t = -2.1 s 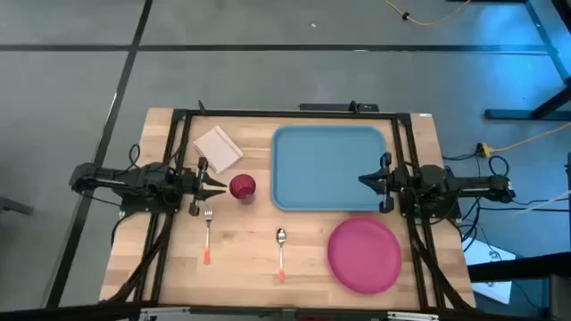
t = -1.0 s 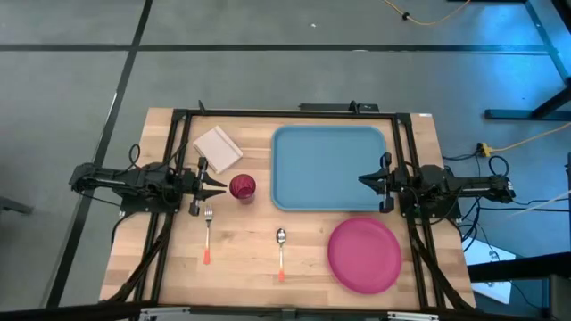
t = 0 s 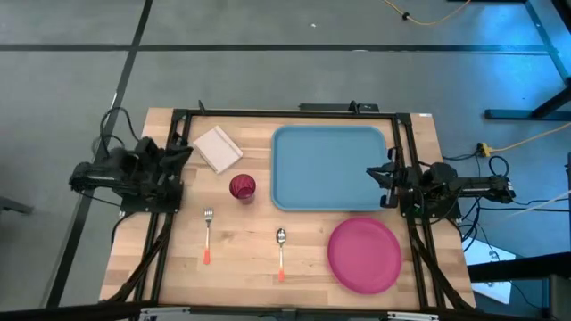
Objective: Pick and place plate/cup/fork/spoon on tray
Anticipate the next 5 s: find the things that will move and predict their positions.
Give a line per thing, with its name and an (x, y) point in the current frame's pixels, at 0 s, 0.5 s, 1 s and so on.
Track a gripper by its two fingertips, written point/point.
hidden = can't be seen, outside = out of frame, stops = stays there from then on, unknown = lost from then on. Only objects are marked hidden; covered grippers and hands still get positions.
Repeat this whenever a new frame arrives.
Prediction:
robot's left gripper: (194, 148)/(192, 152) (217, 181)/(218, 182) (199, 221)/(200, 222) (194, 245)/(196, 246) (199, 259)/(201, 260) (201, 241)/(203, 242) (205, 237)/(208, 238) (200, 236)/(207, 238) (198, 241)/(205, 242) (203, 237)/(210, 237) (206, 230)/(213, 231)

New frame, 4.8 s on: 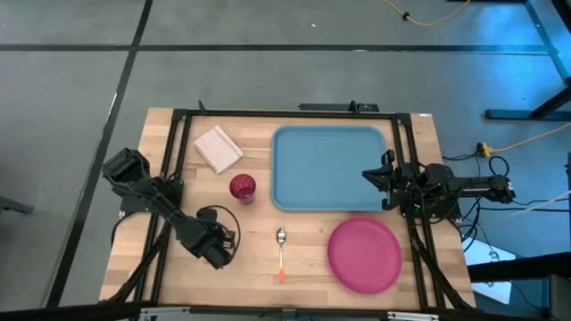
fork with orange handle: (208, 235) (208, 235) (208, 235) (209, 235) (208, 235) hidden (259, 227) (289, 182) (299, 165) (294, 167) (292, 165)
robot's left gripper: (207, 232)/(214, 233) (204, 230)/(211, 231) (205, 231)/(211, 232) (208, 232)/(209, 232) (207, 232)/(207, 232) (219, 243)/(219, 243) (265, 229)/(265, 229) (293, 166)/(293, 166) (301, 164)/(301, 164) (295, 165)/(295, 165) (293, 162)/(294, 162)

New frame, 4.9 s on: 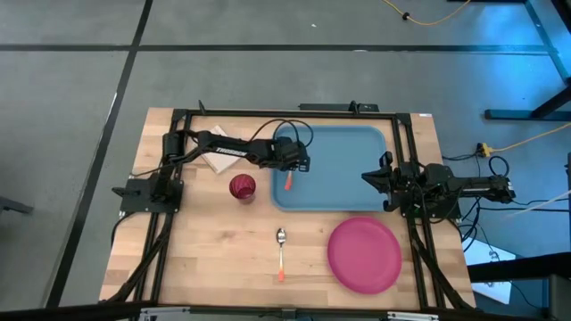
robot's left gripper: (293, 163)/(294, 163) (292, 162)/(295, 162) (330, 184)/(331, 186) (284, 213)/(285, 216) (256, 184)/(258, 187) (255, 188)/(256, 191) (250, 193)/(251, 196) stops

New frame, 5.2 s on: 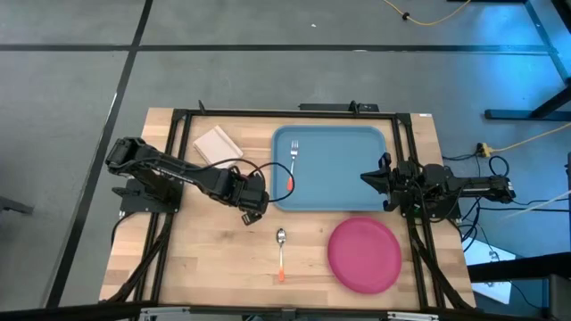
translucent magenta cup: hidden (243, 181) (250, 164) (296, 128) hidden hidden hidden hidden (310, 150) stops
robot's left gripper: (250, 194)/(251, 197) (246, 190)/(248, 193) (259, 174)/(259, 175) (306, 130)/(306, 130) (303, 126)/(303, 126) (289, 139)/(289, 139) (311, 133)/(311, 133) (316, 139)/(316, 139) (314, 144)/(314, 145) stops

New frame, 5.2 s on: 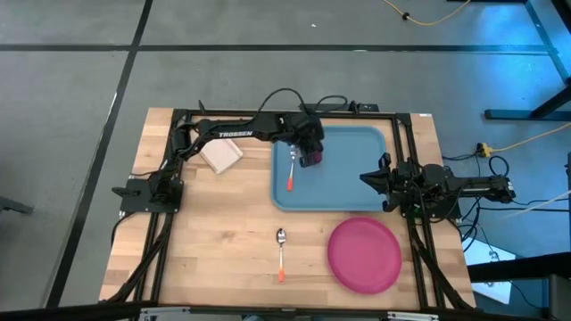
translucent magenta cup: (310, 150) (317, 152) (319, 153) (319, 153) (318, 152) (317, 148) (317, 139) stops
robot's left gripper: (316, 141)/(317, 147) (321, 142)/(322, 147) (327, 142)/(328, 148) (324, 180)/(323, 186) (324, 172)/(324, 178) (320, 162)/(321, 167) (316, 149)/(317, 155) (315, 148)/(316, 153) (311, 147)/(312, 153) (330, 154)/(330, 160) (322, 147)/(323, 152)

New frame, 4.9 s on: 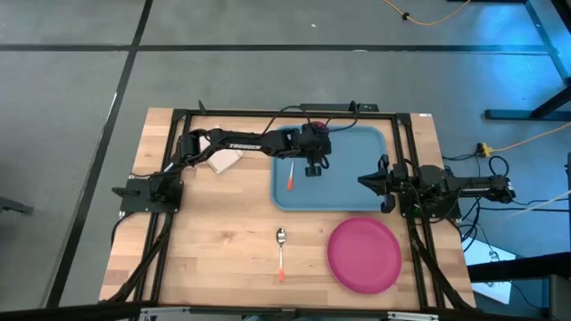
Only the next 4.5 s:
robot's left gripper: (324, 147)/(324, 152) (314, 143)/(315, 149) (315, 153)/(316, 158) (275, 158)/(275, 164) (242, 154)/(242, 160) (237, 167)/(239, 172) (240, 166)/(242, 171) (240, 166)/(242, 171) (238, 159)/(241, 164) (238, 159)/(241, 164)
robot's right gripper: (359, 180)/(359, 178) (359, 180)/(359, 178) (359, 180)/(359, 178) (373, 181)/(373, 179) (365, 183)/(364, 182) (378, 203)/(378, 201) (382, 218)/(383, 217) (376, 223)/(374, 222) (385, 216)/(386, 214) (374, 232)/(375, 230)

